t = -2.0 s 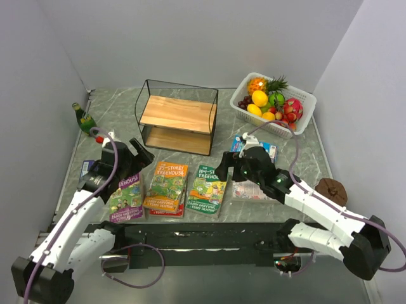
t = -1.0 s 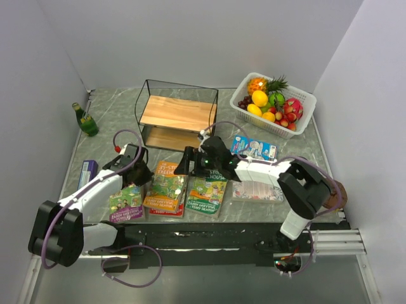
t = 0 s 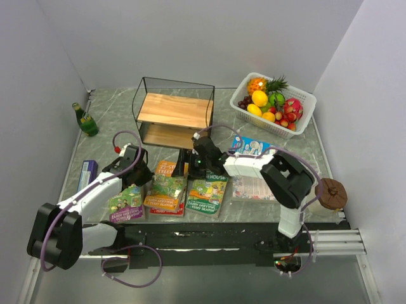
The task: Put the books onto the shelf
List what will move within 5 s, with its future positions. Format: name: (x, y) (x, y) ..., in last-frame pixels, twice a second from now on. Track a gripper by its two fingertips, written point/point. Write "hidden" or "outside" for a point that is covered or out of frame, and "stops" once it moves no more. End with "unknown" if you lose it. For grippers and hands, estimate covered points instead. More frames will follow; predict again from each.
orange book: (166, 186) (165, 187) (177, 194) (185, 195) (190, 192) (191, 196) (176, 142) (154, 99) (145, 80) (147, 80) (150, 81)
robot's left gripper: (152, 178)/(152, 178) (152, 179)/(152, 179) (139, 174)/(155, 163) (158, 166)/(172, 161) (170, 169)/(179, 171) (177, 173)/(178, 175) (159, 128)/(162, 128) (140, 87)/(144, 87) (133, 65)/(138, 65) (138, 64)/(142, 64) (142, 65)/(146, 65)
robot's right gripper: (172, 176)/(187, 178) (180, 175)/(180, 175) (185, 181)/(187, 181) (192, 179)/(195, 178) (195, 175)/(197, 174) (196, 175)/(197, 174) (205, 136)/(221, 135) (207, 104)/(223, 109) (199, 93)/(214, 97) (200, 98)/(213, 101) (205, 99)/(207, 99)

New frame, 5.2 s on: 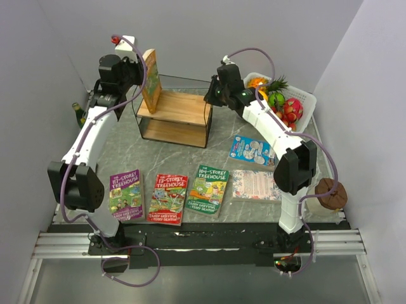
orange book: (151, 81) (156, 88) (156, 92) (153, 95) (150, 99) (151, 98) (152, 97) (153, 96) (153, 94) (151, 94) (149, 93)
wood and wire shelf: (174, 111) (178, 118) (180, 122) stops
robot's left gripper: (142, 67)/(146, 67) (147, 75)/(151, 75) (149, 77)/(153, 78) (141, 80)/(145, 81) (134, 83)/(147, 85) (140, 84)/(144, 84) (142, 83)/(146, 83) (145, 79)/(149, 79) (138, 79)/(153, 81) (131, 75)/(149, 77) (112, 73)/(137, 74)
robot's right gripper: (206, 99)/(208, 100) (212, 106)/(214, 107) (215, 112)/(216, 112) (215, 113)/(216, 113) (215, 113)/(216, 113) (215, 113)/(216, 113) (215, 113)/(216, 113) (215, 113)/(216, 113) (215, 113)/(216, 113) (213, 124)/(226, 126) (223, 126)/(241, 129)

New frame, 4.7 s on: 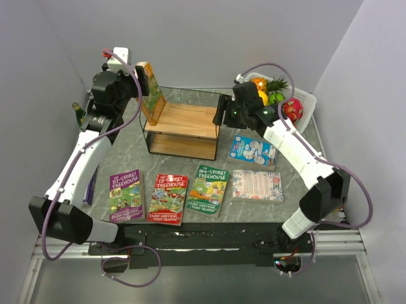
green book: (207, 191) (207, 191) (207, 191) (207, 191) (208, 191) (208, 191) (208, 192) (208, 191) (206, 188) (207, 186) (196, 138)
robot's left gripper: (128, 75)/(147, 76) (110, 79)/(134, 79) (163, 179)/(172, 177) (178, 187)/(186, 185) (190, 192)/(196, 191) (194, 190)/(199, 190) (179, 167)/(198, 165) (163, 159)/(176, 163) (171, 166)/(182, 172) (181, 170)/(182, 172) (171, 134)/(174, 135)
robot's right gripper: (214, 121)/(230, 123) (226, 144)/(242, 146) (207, 191)/(221, 190) (211, 185)/(225, 188) (209, 191)/(223, 194) (215, 189)/(216, 190) (214, 193)/(219, 192) (213, 185)/(216, 182) (212, 184)/(213, 181) (212, 185)/(213, 181) (210, 152)/(225, 142)

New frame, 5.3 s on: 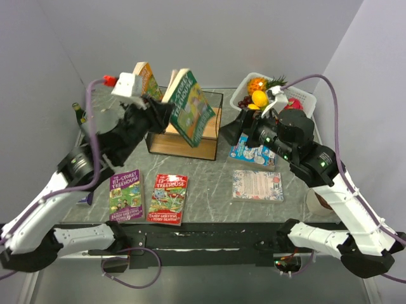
green book: (188, 106) (168, 91) (171, 91) (174, 92) (174, 92) (172, 92) (167, 92) (162, 92) stops
robot's left gripper: (169, 101)/(173, 102) (155, 81)/(160, 82) (162, 78)/(167, 78) (160, 82)/(165, 83) (161, 82)/(166, 82) (159, 83)/(164, 83) (148, 83)/(153, 82) (144, 82)/(149, 82) (147, 83)/(152, 83) (147, 84)/(154, 84) (143, 84)/(157, 83)
robot's right gripper: (220, 128)/(240, 128) (226, 109)/(246, 116) (221, 103)/(240, 109) (216, 108)/(229, 112) (217, 111)/(222, 113) (219, 110)/(219, 110) (218, 110)/(218, 110) stops

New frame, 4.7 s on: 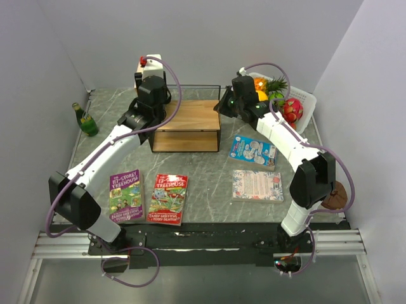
red book: (167, 199) (167, 199) (167, 199) (167, 199) (167, 199) (167, 199) (167, 199) (167, 199) (168, 201) (188, 191) (196, 192)
robot's left gripper: (145, 84)/(156, 84) (143, 83)/(157, 82) (144, 75)/(161, 74) (141, 71)/(161, 70) (166, 113)/(181, 113) (153, 177)/(155, 177) (162, 194)/(162, 194) (168, 194)/(168, 194) (163, 191)/(168, 188) (154, 163)/(166, 161) (156, 167)/(166, 173)
robot's right gripper: (215, 109)/(215, 109) (215, 110)/(215, 110) (213, 114)/(220, 116) (214, 114)/(228, 119) (220, 150)/(234, 153) (196, 183)/(208, 184) (181, 191)/(192, 192) (177, 192)/(180, 193) (179, 195)/(180, 195) (202, 185)/(203, 184) (209, 182)/(210, 181)

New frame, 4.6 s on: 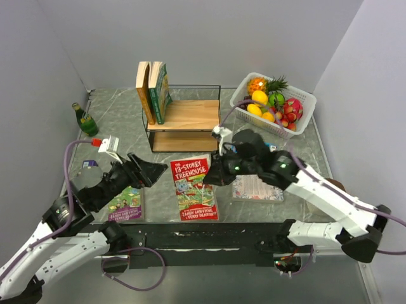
red book: (194, 189) (196, 193) (199, 198) (200, 201) (200, 185) (185, 96) (183, 88) (179, 84) (182, 92) (178, 91) (177, 91)
robot's left gripper: (154, 164)/(167, 165) (159, 169)/(167, 177) (170, 173)/(177, 183) (178, 180)/(179, 188) (180, 176)/(181, 178) (169, 90)/(172, 90) (177, 81)/(180, 81) (172, 78)/(174, 78) (176, 87)/(179, 87) (169, 84)/(172, 84) (169, 84)/(172, 84)
robot's right gripper: (204, 180)/(205, 179) (210, 187)/(211, 185) (211, 187)/(211, 186) (211, 189)/(211, 187) (209, 183)/(219, 166) (234, 113)/(256, 116) (220, 98)/(241, 105) (216, 98)/(236, 104) (211, 96)/(230, 103) (211, 102)/(227, 106) (218, 104)/(220, 105)

